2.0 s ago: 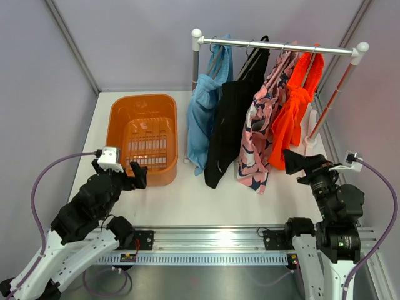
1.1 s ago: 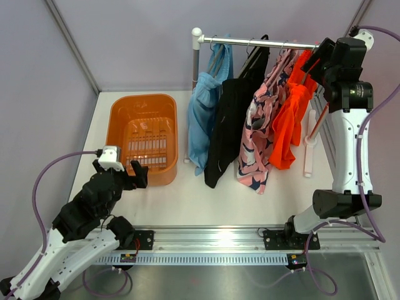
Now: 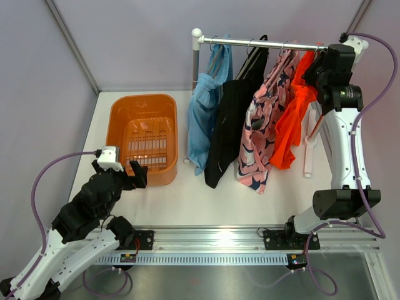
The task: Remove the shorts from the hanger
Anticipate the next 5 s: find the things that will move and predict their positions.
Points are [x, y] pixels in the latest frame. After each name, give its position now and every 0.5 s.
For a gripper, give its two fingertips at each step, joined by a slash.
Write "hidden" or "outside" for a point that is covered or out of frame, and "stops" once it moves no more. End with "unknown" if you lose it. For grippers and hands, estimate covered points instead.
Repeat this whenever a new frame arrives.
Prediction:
orange shorts: [296, 107] [297, 106] [303, 105] [296, 133] [290, 160] [283, 186] [283, 187] [283, 188] [284, 187] [286, 185] [288, 190]
grey hanger: [311, 71] [312, 70] [320, 73] [312, 104] [300, 133] [288, 161] [287, 161] [287, 160] [288, 161] [289, 163] [290, 159]
robot's left gripper: [122, 166]/[146, 167] [122, 166]/[146, 167] [123, 166]/[147, 167] [127, 165]/[151, 168] [150, 159]/[170, 168] [209, 141]/[230, 158] [234, 129]/[259, 143] [248, 129]/[267, 139] [254, 127]/[254, 127] [253, 116]/[254, 116] [252, 131]/[252, 131]
robot's right gripper: [308, 71]/[313, 74] [312, 72]/[312, 72] [320, 73]/[320, 73] [312, 106]/[312, 106] [290, 155]/[290, 155] [283, 162]/[283, 162] [281, 159]/[281, 159] [282, 159]/[282, 159] [283, 159]/[283, 159] [285, 161]/[285, 161] [290, 157]/[290, 157]

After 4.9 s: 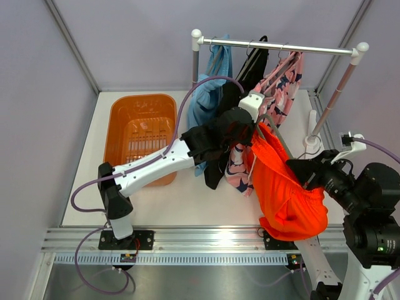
orange shorts: [288, 189] [289, 192] [287, 203] [259, 215] [211, 153] [94, 113] [138, 125] [149, 125] [154, 136] [154, 142] [154, 141]
grey hanger: [290, 161] [290, 139] [296, 118] [298, 104] [304, 106] [304, 110] [305, 112] [305, 112] [309, 112] [314, 118] [313, 99]
robot's left gripper: [253, 128]/[253, 128] [264, 158]/[264, 158] [279, 222]/[279, 222] [265, 210]/[265, 210] [165, 67]/[165, 67] [62, 25]/[62, 25] [128, 25]/[128, 25] [113, 40]/[113, 40] [129, 96]/[135, 94] [128, 116]/[149, 105] [138, 127]/[160, 126]
robot's right gripper: [289, 160]/[289, 160] [295, 142]/[295, 142] [301, 108]/[301, 108] [301, 96]/[301, 96] [310, 98]/[310, 98] [307, 101]/[307, 101] [306, 102]/[306, 102] [306, 102]/[306, 102] [312, 102]/[312, 102] [319, 112]/[319, 112] [317, 92]/[317, 92]

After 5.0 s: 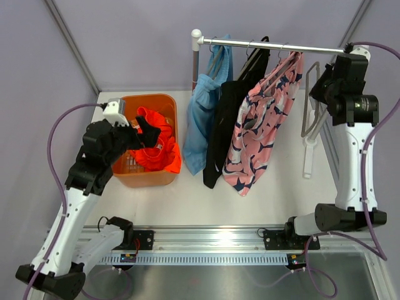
grey hanger: [312, 99] [313, 81] [312, 78] [312, 78] [317, 80] [318, 79] [321, 79] [324, 78] stops
robot's left gripper: [138, 129]/[160, 129] [138, 143]/[160, 144] stops
robot's right gripper: [317, 90]/[317, 90] [320, 66]/[320, 66] [317, 70]/[317, 70] [318, 69]/[318, 69] [316, 77]/[327, 81] [325, 74]/[338, 81] [280, 65]/[293, 70] [275, 62]/[287, 67] [280, 64]/[281, 64] [284, 66]/[284, 66] [284, 66]/[285, 66]

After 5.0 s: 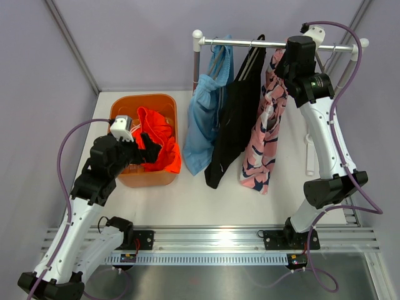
pink patterned shorts: [266, 121] [266, 121] [270, 125] [274, 133] [279, 157] [278, 169] [280, 174] stops
pink hanger: hidden hidden hidden hidden hidden [286, 136] [293, 142] [296, 141] [299, 137] stops
robot's left gripper: [139, 145]/[160, 146] [139, 145]/[160, 146] [139, 145]/[160, 146] [141, 145]/[162, 146] [160, 142]/[179, 150] [222, 116]/[245, 128] [255, 122]/[279, 131] [264, 116]/[289, 123] [266, 121]/[288, 128] [274, 122]/[289, 126] [272, 121]/[288, 126]
robot's right gripper: [284, 66]/[285, 66] [285, 66]/[285, 66] [287, 69]/[287, 69] [293, 75]/[293, 75] [292, 111]/[292, 111] [287, 131]/[287, 131] [293, 138]/[293, 138] [294, 137]/[294, 137] [297, 134]/[297, 134] stops

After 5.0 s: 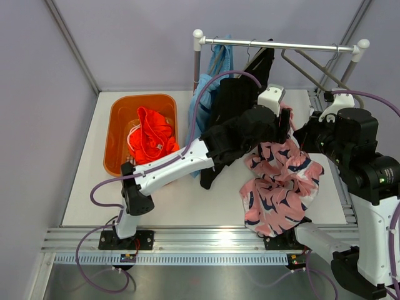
pink patterned shorts: [281, 172] [281, 173] [281, 173] [278, 173] [276, 174] [276, 177] [277, 185] [280, 201] [273, 217] [225, 193] [111, 101]
pink hanger: [300, 136] [298, 137] [294, 137] [293, 136] [288, 142] [290, 142] [292, 142] [292, 128] [293, 114] [294, 108] [295, 110]
robot's left gripper: [272, 121]/[288, 126] [279, 119]/[282, 121] [270, 106]/[270, 106] [269, 103]/[269, 103] [255, 96]/[255, 96] [255, 90]/[255, 90] [256, 105]/[256, 105] [278, 182]/[278, 182] [258, 242]/[258, 242] [198, 115]/[198, 115] outside
robot's right gripper: [297, 133]/[297, 133] [296, 133]/[296, 133] [296, 137]/[296, 137] [294, 137]/[294, 137] [291, 143]/[291, 143] [292, 144]/[292, 144] [298, 142]/[298, 142] [299, 119]/[299, 119] [299, 102]/[299, 102] [301, 97]/[301, 97] [301, 98]/[301, 98]

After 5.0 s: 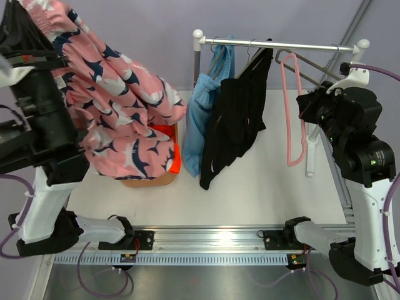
orange shorts: [154, 141] [154, 141] [154, 141] [156, 147] [161, 148] stops
grey hanger: [324, 74] [324, 74] [324, 74] [324, 74] [324, 74] [324, 74] [325, 75] [327, 77] [323, 78] [318, 79] [316, 77]
pink patterned shorts: [109, 100] [134, 115] [139, 127] [134, 133] [142, 130] stops
pink hanger: [295, 109] [292, 117] [293, 122] [295, 125] [296, 129] [292, 128] [281, 101] [282, 88] [287, 82] [292, 74] [292, 72]
robot's left gripper: outside [135, 27]/[135, 27] [139, 71]/[139, 71] [142, 135]/[142, 135] [151, 139]/[156, 134] [133, 132]/[150, 119] [117, 114]/[136, 104] [122, 126]/[143, 121] [128, 129]/[149, 125] [130, 130]/[151, 127] [132, 131]/[152, 127]
robot's right gripper: [301, 98]/[301, 98] [297, 105]/[297, 105] [298, 109]/[298, 109] [300, 113]/[300, 113] [301, 116]/[301, 116] [297, 114]/[297, 114] [286, 89]/[286, 89] [289, 78]/[289, 78] [294, 67]/[294, 67] [299, 64]/[299, 64] [299, 62]/[299, 62]

